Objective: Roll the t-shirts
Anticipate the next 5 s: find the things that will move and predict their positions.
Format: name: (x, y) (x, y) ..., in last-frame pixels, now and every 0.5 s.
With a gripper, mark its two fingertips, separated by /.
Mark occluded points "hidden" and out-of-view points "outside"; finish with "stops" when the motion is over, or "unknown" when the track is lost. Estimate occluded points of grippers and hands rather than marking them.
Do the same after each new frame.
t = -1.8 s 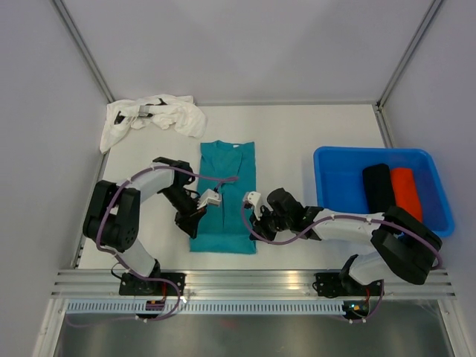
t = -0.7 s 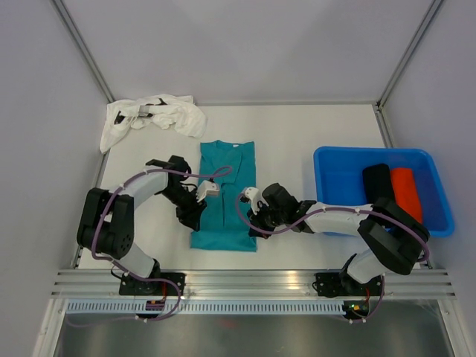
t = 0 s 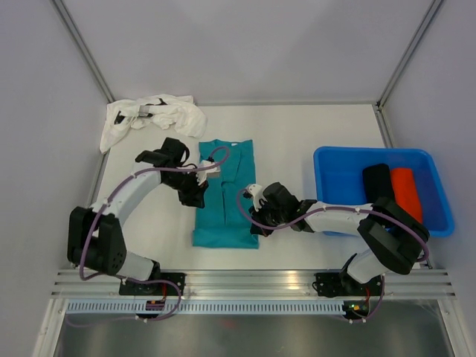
teal t-shirt: (226, 195) (227, 194) (227, 193) (227, 193) (227, 193) (227, 192) (227, 190) (227, 190) (227, 195) (226, 205) (227, 204)
robot's left gripper: (204, 204)/(205, 207) (205, 235)/(205, 238) (206, 234)/(207, 236) (206, 231)/(206, 234) (206, 228)/(207, 240) (204, 233)/(204, 248) (204, 234)/(204, 234) (206, 235)/(206, 235) (206, 238)/(206, 238) (199, 253)/(199, 253) (199, 245)/(199, 247)
robot's right gripper: (251, 231)/(251, 231) (252, 229)/(253, 228) (260, 213)/(260, 213) (251, 234)/(251, 234) (251, 233)/(251, 233) (251, 232)/(251, 232) (252, 226)/(254, 224) (255, 247)/(256, 228) (250, 238)/(250, 236) (247, 251)/(247, 251) (247, 245)/(247, 245)

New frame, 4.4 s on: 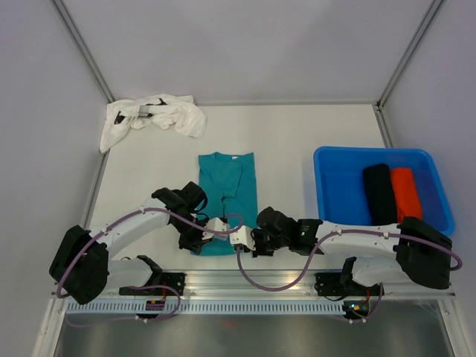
teal t-shirt: (226, 205) (227, 204) (227, 203) (227, 202) (227, 201) (227, 200) (228, 200) (229, 199) (233, 195) stops
robot's left gripper: (199, 252)/(199, 252) (199, 246)/(199, 247) (202, 234)/(202, 242) (205, 243)/(205, 245) (206, 240)/(206, 240) (206, 238)/(206, 238) (206, 239)/(206, 239) (207, 235)/(207, 236) (208, 226)/(209, 228) stops
robot's right gripper: (247, 250)/(247, 250) (247, 246)/(247, 246) (248, 239)/(248, 239) (248, 237)/(248, 236) (248, 233)/(253, 212) (247, 233)/(256, 217) (253, 234)/(257, 229) (257, 232)/(257, 232) (259, 229)/(259, 229) (261, 227)/(261, 227) (270, 216)/(273, 215)

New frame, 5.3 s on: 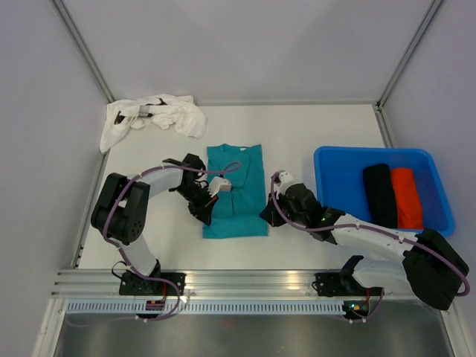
robot's left gripper: (210, 224)/(210, 224) (209, 221)/(210, 223) (211, 199)/(214, 209) (211, 223)/(213, 238) (215, 222)/(215, 229) (216, 226)/(216, 226) (213, 223)/(213, 223) (212, 226)/(212, 226) (205, 234)/(205, 234) (204, 232)/(204, 232) (204, 219)/(206, 238)
robot's right gripper: (260, 215)/(260, 215) (250, 223)/(250, 223) (253, 221)/(253, 221) (254, 217)/(254, 217) (254, 217)/(254, 217) (253, 215)/(257, 213) (256, 234)/(260, 215) (260, 231)/(261, 219) (257, 237)/(257, 236) (258, 231)/(258, 230) (261, 231)/(261, 231)

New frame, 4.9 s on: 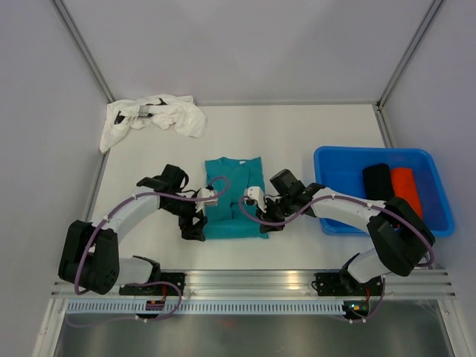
teal t-shirt: (235, 199) (235, 200) (234, 206) (234, 212) (234, 209) (234, 207) (234, 206) (235, 204) (235, 203) stops
robot's left gripper: (204, 219)/(205, 238) (211, 228)/(211, 229) (203, 236)/(203, 236) (203, 234)/(203, 234) (204, 231)/(204, 231) (204, 228)/(205, 230) (202, 212)/(205, 218) (212, 221)/(214, 233) (209, 223)/(210, 236) (207, 218)/(209, 225) (209, 223)/(210, 225)
robot's right gripper: (261, 231)/(261, 230) (260, 231)/(260, 231) (256, 240)/(256, 240) (257, 241)/(259, 237) (261, 224)/(264, 221) (241, 236)/(241, 236) (240, 233)/(240, 233) (243, 228)/(243, 228) (244, 227)/(244, 227) (246, 226)/(246, 226) (247, 224)/(251, 218)

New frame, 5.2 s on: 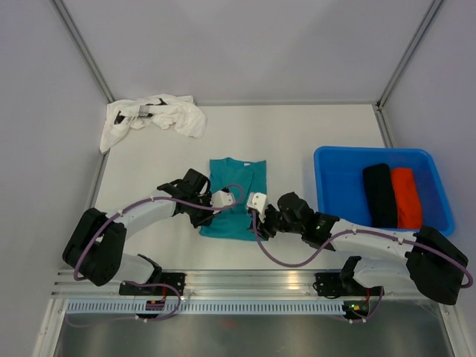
teal t-shirt: (237, 199) (236, 199) (236, 198) (236, 198) (237, 196) (238, 196) (236, 199) (231, 210) (226, 221) stops
robot's left gripper: (210, 223)/(210, 223) (210, 223)/(210, 223) (210, 219)/(211, 223) (207, 205)/(210, 219) (211, 212)/(211, 235) (215, 213)/(215, 233) (212, 230)/(212, 230) (203, 249)/(203, 249) (199, 250)/(198, 250) (198, 247)/(198, 248) (195, 248)/(195, 248)
robot's right gripper: (247, 230)/(251, 218) (253, 241)/(254, 226) (254, 234)/(254, 234) (256, 231)/(256, 231) (254, 225)/(254, 225) (255, 225)/(255, 225) (255, 227)/(255, 227) (252, 243)/(252, 243) (249, 239)/(252, 231) (248, 246)/(250, 242) (246, 249)/(246, 249)

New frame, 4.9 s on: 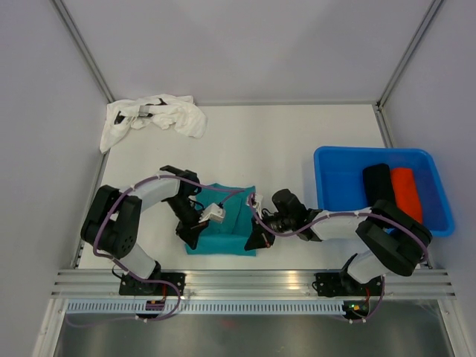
robot's left gripper: (196, 247)/(195, 248) (196, 239)/(195, 246) (198, 243)/(198, 243) (199, 245)/(199, 245) (201, 238)/(201, 239) (200, 235)/(201, 239) (194, 217)/(197, 225) (202, 224)/(203, 240) (204, 229)/(204, 245) stops
robot's right gripper: (245, 248)/(245, 248) (248, 251)/(248, 251) (249, 246)/(249, 246) (247, 246)/(249, 244) (258, 224)/(260, 223) (239, 236)/(239, 236) (239, 228)/(239, 228) (240, 226)/(240, 226) (241, 227)/(241, 227) (244, 225)/(248, 216) (263, 247)/(262, 233)

